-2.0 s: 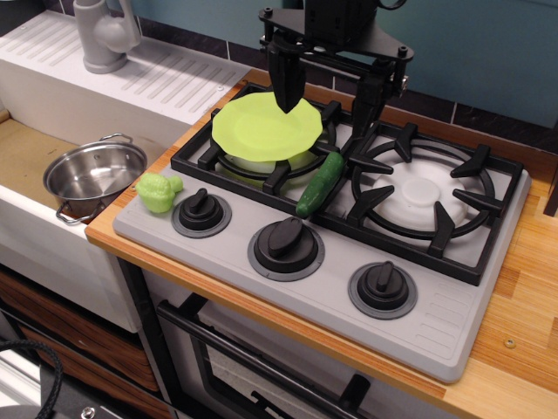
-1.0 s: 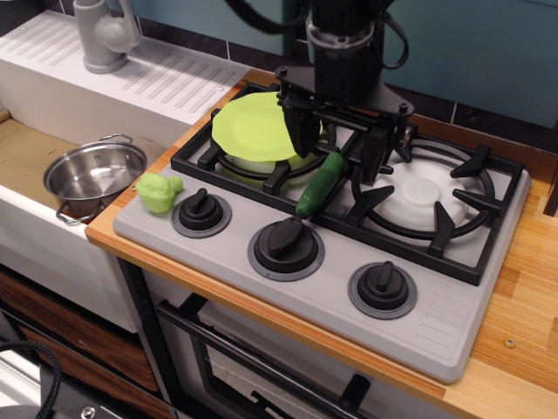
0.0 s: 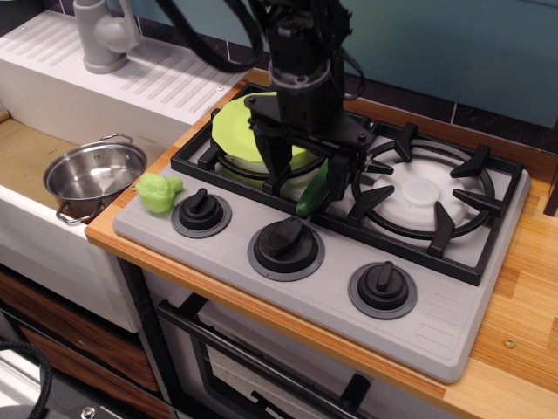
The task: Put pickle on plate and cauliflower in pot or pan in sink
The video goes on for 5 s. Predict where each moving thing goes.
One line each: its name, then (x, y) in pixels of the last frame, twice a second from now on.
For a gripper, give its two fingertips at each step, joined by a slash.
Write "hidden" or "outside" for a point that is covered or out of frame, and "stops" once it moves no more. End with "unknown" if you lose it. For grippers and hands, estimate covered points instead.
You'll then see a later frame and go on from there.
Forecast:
dark green pickle: (320, 184) (320, 180) (318, 158) (317, 136) (316, 113) (288, 91) (277, 96) (291, 129) stops
black robot gripper: (276, 175)/(337, 200) (279, 191)/(339, 214) (283, 174)/(332, 194) (287, 158)/(325, 174) (290, 141)/(318, 155) (264, 117)/(288, 128) (253, 122)/(276, 132) (239, 140)/(286, 160) (242, 131)/(299, 155) (234, 111)/(290, 135) (232, 110)/(287, 134)

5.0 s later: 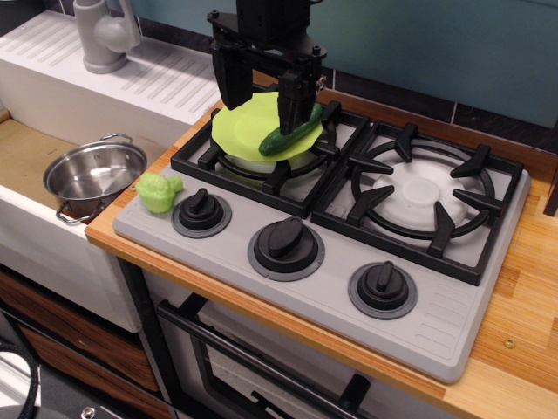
light green cauliflower: (159, 191) (159, 191) (159, 191) (159, 191) (159, 191) (159, 191) (159, 191) (157, 191) (152, 188) (151, 185) (146, 183)
black robot gripper: (232, 110)/(287, 134) (189, 139)/(249, 161) (138, 151)/(200, 173) (130, 150)/(191, 171) (122, 149)/(181, 170) (121, 164)/(180, 184) (124, 190)/(185, 208) (122, 195)/(178, 211) (125, 197)/(172, 210) (128, 197)/(171, 208) (122, 194)/(166, 207)

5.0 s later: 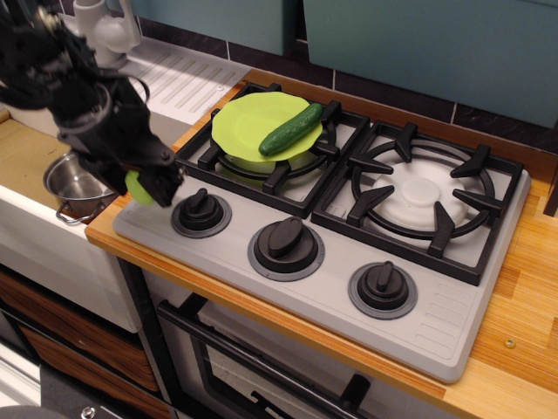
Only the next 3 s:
light green cauliflower: (146, 183) (123, 151) (108, 141) (101, 155) (105, 173) (100, 165) (99, 163)
black robot gripper: (122, 194)/(166, 207) (104, 160)/(141, 171) (94, 151)/(126, 161) (83, 163)/(118, 173) (73, 170)/(119, 184) (63, 149)/(115, 165) (49, 126)/(109, 144)

